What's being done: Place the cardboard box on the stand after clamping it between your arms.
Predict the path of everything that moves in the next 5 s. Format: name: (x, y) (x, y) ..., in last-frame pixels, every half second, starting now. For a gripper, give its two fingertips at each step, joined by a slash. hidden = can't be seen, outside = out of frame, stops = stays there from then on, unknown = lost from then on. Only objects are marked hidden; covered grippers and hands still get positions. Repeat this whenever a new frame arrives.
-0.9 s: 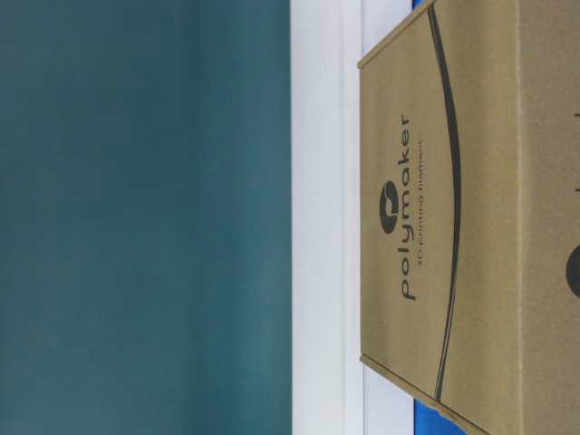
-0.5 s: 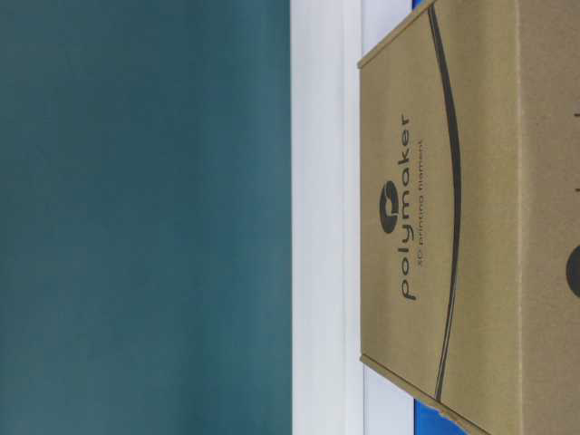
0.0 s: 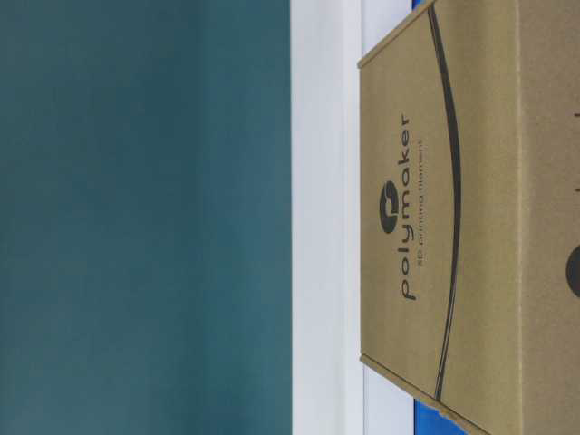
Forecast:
Polymaker cardboard box: (497, 215) (497, 215) (497, 215) (497, 215) (497, 217) (497, 218) (436, 221) (302, 217) (279, 215) (256, 212) (239, 210)
left gripper: outside outside outside (435, 424)/(436, 432) (453, 411)/(455, 420) (467, 400)/(471, 409) (388, 402)/(393, 411) (246, 399)/(251, 410) (229, 391)/(233, 402) (212, 383)/(216, 394) (202, 376)/(206, 387)
right gripper: outside outside outside outside outside (471, 31)/(475, 22) (403, 33)/(406, 24) (274, 24)/(277, 15) (263, 29)/(266, 20) (252, 35)/(255, 25) (243, 41)/(246, 31)

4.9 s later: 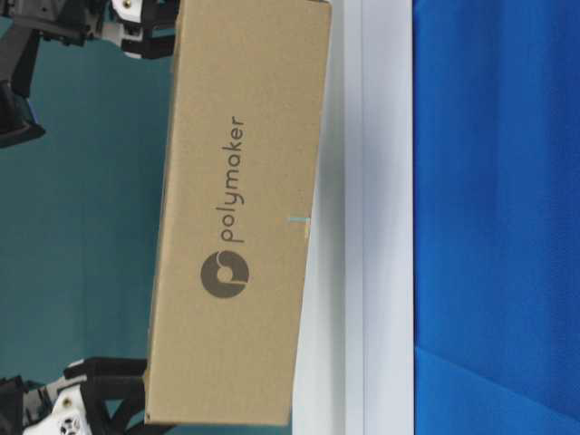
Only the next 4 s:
Polymaker cardboard box: (237, 210) (244, 207) (250, 207) (257, 205) (262, 205) (273, 211) (288, 214) stops
left gripper: (198, 376)/(202, 388) (222, 373)/(226, 384) (227, 368)/(231, 377) (238, 358)/(241, 367) (242, 347)/(244, 356) (246, 339)/(248, 349) (259, 344)/(261, 353) (267, 358)/(269, 367) (274, 372)/(276, 380)
right gripper: (243, 40)/(246, 30) (245, 48)/(249, 38) (252, 57)/(256, 47) (257, 64)/(260, 54) (262, 74)/(265, 65) (277, 87)/(280, 78) (296, 88)/(299, 80) (301, 81)/(304, 73) (305, 73)/(309, 66)

